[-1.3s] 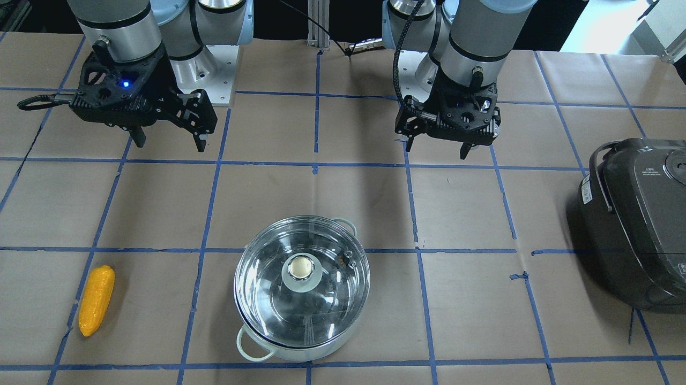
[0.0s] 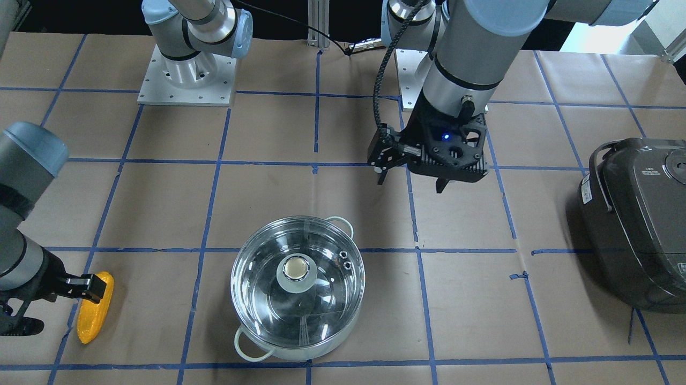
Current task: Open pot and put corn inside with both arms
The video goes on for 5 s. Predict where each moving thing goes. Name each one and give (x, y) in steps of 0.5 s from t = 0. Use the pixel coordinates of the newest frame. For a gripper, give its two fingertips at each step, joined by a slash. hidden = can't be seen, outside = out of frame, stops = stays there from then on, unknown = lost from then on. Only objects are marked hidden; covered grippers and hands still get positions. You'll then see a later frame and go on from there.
yellow corn cob: (94, 307) (92, 307) (89, 308) (116, 291) (145, 278) (173, 281) (237, 290) (289, 297) (293, 299) stops
glass pot lid: (298, 281) (298, 281) (298, 281) (296, 282) (310, 280) (377, 264) (437, 271) (477, 287) (481, 307) stops
robot's left gripper: (435, 189)/(382, 181) (353, 248)/(300, 241) (327, 269)/(277, 263) (312, 271)/(273, 267) (307, 268)/(280, 264) (370, 244)/(340, 240) (467, 251)/(441, 248) (492, 278)/(469, 275) (494, 301)/(472, 298) (494, 302)/(472, 300) (507, 291)/(466, 287)
robot's right gripper: (98, 297)/(57, 296) (112, 304)/(79, 303) (105, 304)/(87, 304) (118, 289)/(97, 289) (160, 270)/(137, 271) (182, 272)/(160, 273) (268, 286)/(247, 287) (305, 289)/(285, 289) (305, 293)/(287, 293) (306, 294)/(286, 294) (308, 266)/(267, 267)

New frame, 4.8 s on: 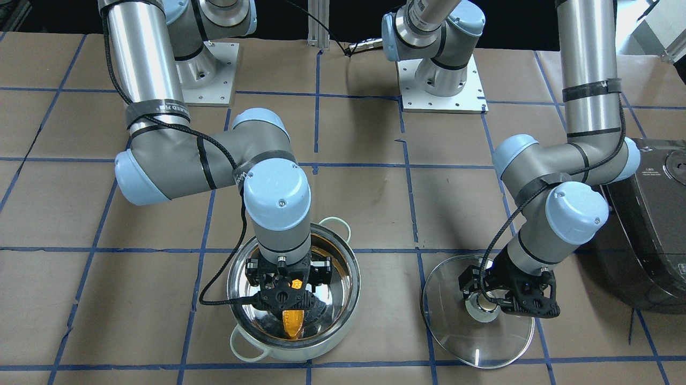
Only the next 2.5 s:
robot's left gripper: (502, 300)/(467, 297) (508, 249)/(464, 245) (481, 186)/(431, 177) (471, 170)/(421, 160) (480, 160)/(429, 153) (482, 146)/(432, 138)
robot's right gripper: (311, 287)/(277, 288) (285, 214)/(241, 213) (212, 145)/(167, 140) (214, 128)/(160, 123) stops

